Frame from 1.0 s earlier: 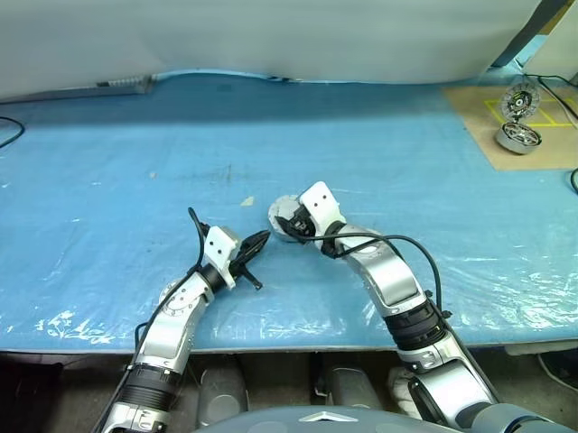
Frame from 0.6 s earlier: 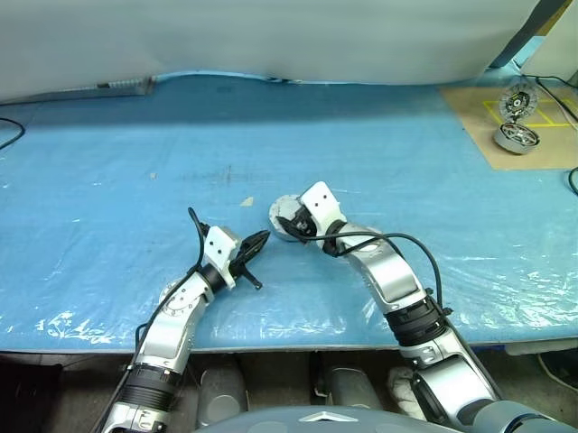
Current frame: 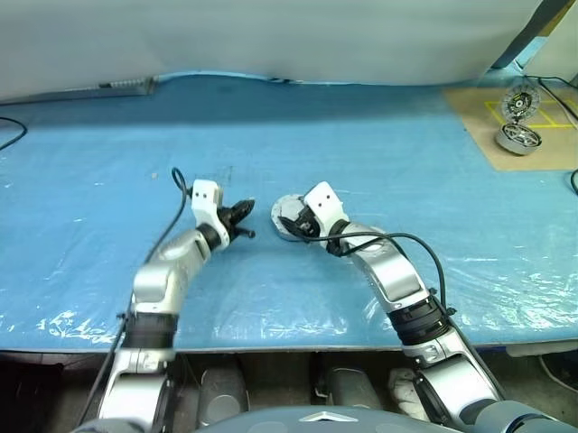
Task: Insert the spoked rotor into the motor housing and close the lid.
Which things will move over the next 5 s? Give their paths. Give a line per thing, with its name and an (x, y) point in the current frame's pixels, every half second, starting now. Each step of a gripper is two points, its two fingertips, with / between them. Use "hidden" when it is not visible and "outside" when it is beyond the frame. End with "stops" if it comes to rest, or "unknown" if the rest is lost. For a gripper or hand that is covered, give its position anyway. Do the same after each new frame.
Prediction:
gray round motor housing: (293, 217) (294, 218) (296, 218) (298, 219) (302, 219) (303, 220) (298, 223) (297, 218) (297, 197) (282, 195) (274, 193)
left gripper: (254, 199)/(251, 207) (281, 205)/(275, 216) (284, 208)/(277, 219) (286, 209)/(280, 219) (289, 207)/(282, 218) (289, 207)/(283, 219) (286, 207)/(280, 219) (285, 202)/(277, 216) (280, 190)/(273, 213) (284, 182)/(276, 211) (280, 180)/(273, 205)
right gripper: (278, 216)/(302, 198) (278, 216)/(302, 199) (280, 217)/(304, 199) (291, 216)/(310, 206) (315, 211)/(322, 222) (303, 207)/(308, 226) (313, 218)/(314, 230) (312, 214)/(313, 226) (311, 195)/(311, 207) (297, 192)/(298, 205) (297, 195)/(304, 206)

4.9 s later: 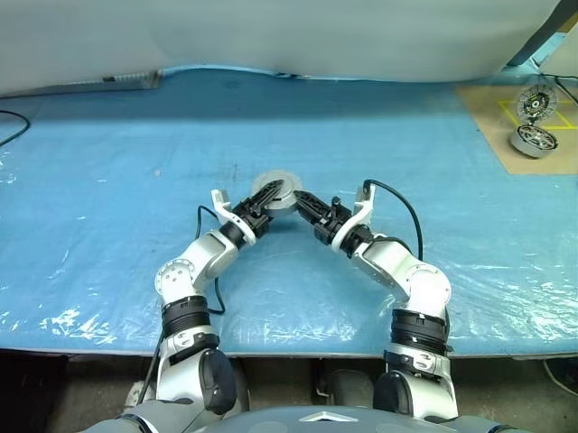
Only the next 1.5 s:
gray round motor housing: (277, 193) (260, 192) (257, 176) (248, 180)
left gripper: (284, 180)/(275, 206) (266, 180)/(261, 200) (266, 165)/(259, 184) (260, 172)/(252, 189)
right gripper: (294, 190)/(295, 204) (309, 214)/(337, 214) (307, 226)/(339, 212) (309, 234)/(340, 219)

